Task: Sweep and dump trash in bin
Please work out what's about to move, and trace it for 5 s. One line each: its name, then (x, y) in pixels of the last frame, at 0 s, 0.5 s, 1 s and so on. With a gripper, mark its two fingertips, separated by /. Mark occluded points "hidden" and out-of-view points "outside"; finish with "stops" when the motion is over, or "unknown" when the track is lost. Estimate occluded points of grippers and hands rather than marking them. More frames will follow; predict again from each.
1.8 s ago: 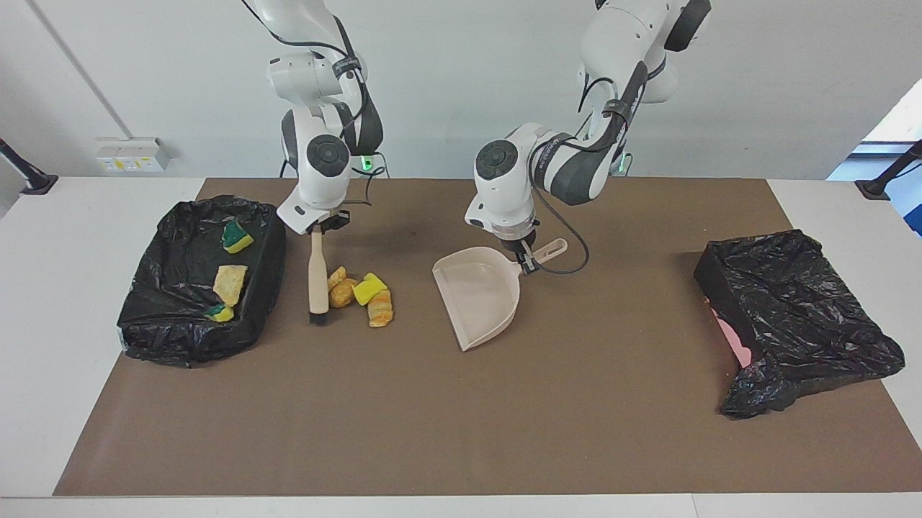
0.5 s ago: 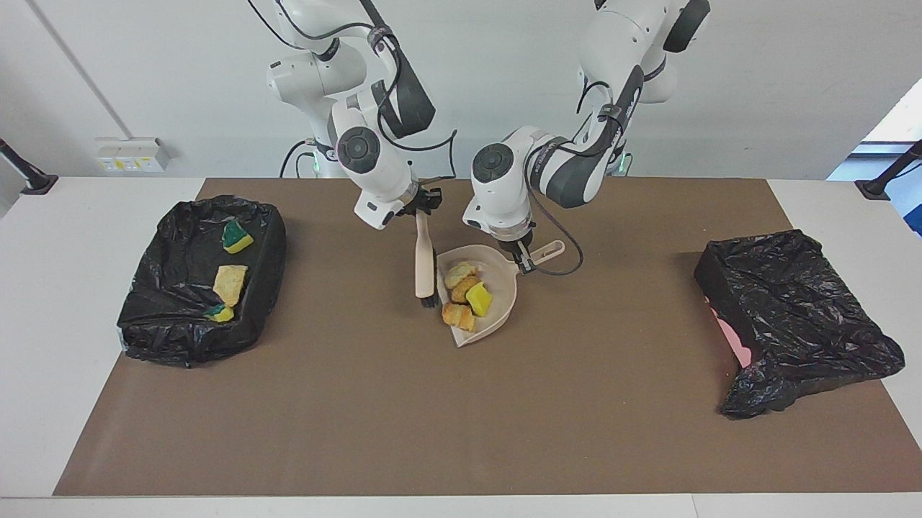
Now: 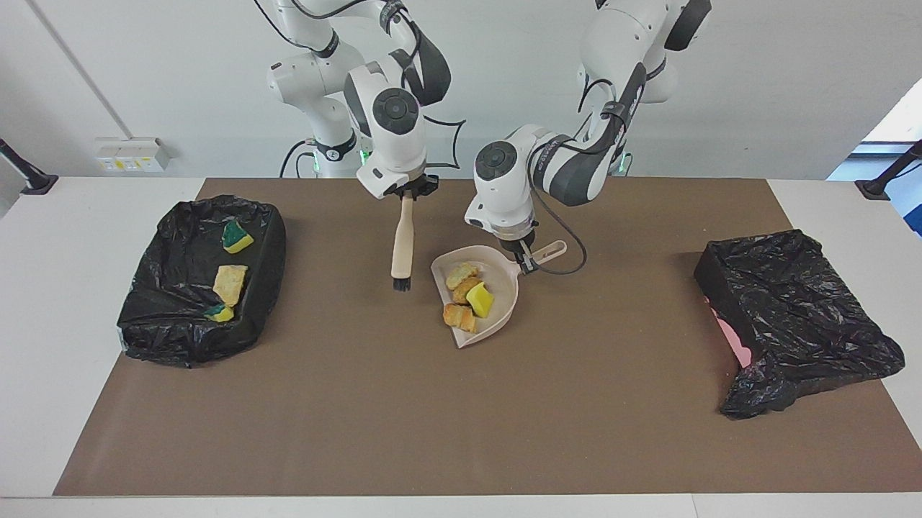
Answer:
beige hand brush: (403, 240) (411, 229) (450, 219) stops
beige dustpan: (483, 291) (491, 289) (568, 289) (648, 286) (741, 277) (825, 269) (834, 266) (837, 255) (817, 248) (736, 267) (626, 291)
yellow sponge piece: (478, 298) (488, 296) (568, 296) (653, 294) (751, 281) (836, 272) (832, 276) (813, 283) (782, 296) hidden (782, 296)
small croissant: (458, 315) (466, 314) (545, 317) (632, 315) (736, 306) (824, 298) (811, 302) (788, 312) (774, 322) stops
golden brown nugget: (464, 288) (474, 286) (551, 285) (632, 282) (727, 275) (810, 269) (809, 268) (790, 274) (756, 292) hidden (756, 292)
pale bread piece: (461, 273) (470, 272) (542, 269) (621, 266) (708, 261) (787, 256) (794, 253) (780, 258) (748, 278) hidden (748, 278)
robot's left gripper: (522, 263)/(527, 273) (545, 257)/(550, 268) (616, 259)/(623, 271) (706, 251)/(716, 263) (813, 226)/(829, 235) (875, 218)/(891, 227) (896, 216)/(910, 227) outside (869, 191)/(883, 204) (730, 219)/(745, 226) (622, 235)/(638, 239)
robot's right gripper: (403, 197)/(414, 198) (418, 176)/(429, 177) (449, 185)/(459, 186) (451, 192)/(461, 193) (448, 184)/(457, 185) (448, 187)/(457, 188) (443, 190)/(465, 190) (415, 221)/(452, 222) (344, 248)/(385, 254) (292, 233)/(338, 241) (222, 201)/(272, 211)

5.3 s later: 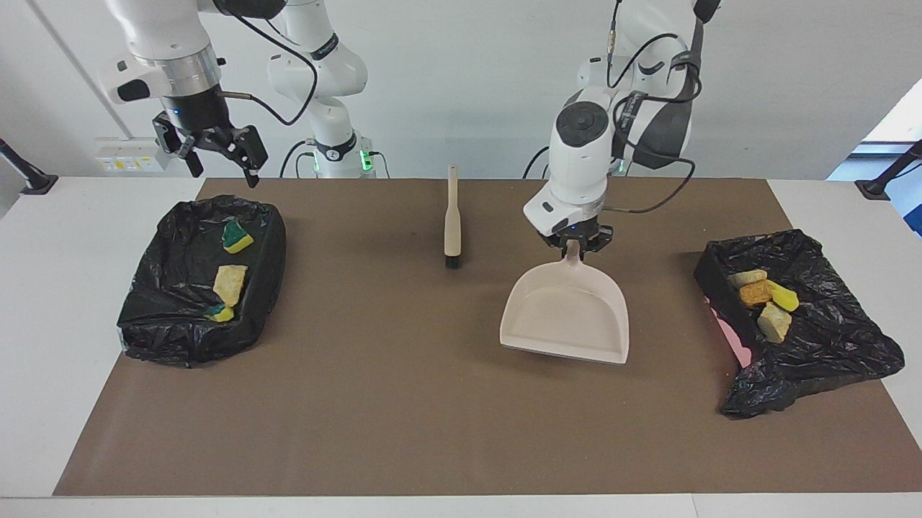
beige dustpan: (566, 308) (514, 328) (470, 351) (465, 353) stops
robot's left gripper: (564, 256)/(579, 257) (496, 281)/(510, 281) (462, 301)/(476, 301) (456, 304)/(472, 305) (445, 298)/(486, 300) (504, 259)/(551, 255) (607, 211)/(660, 210) (691, 162)/(747, 166) (716, 142)/(770, 148) (707, 137)/(762, 143) (707, 136)/(762, 143)

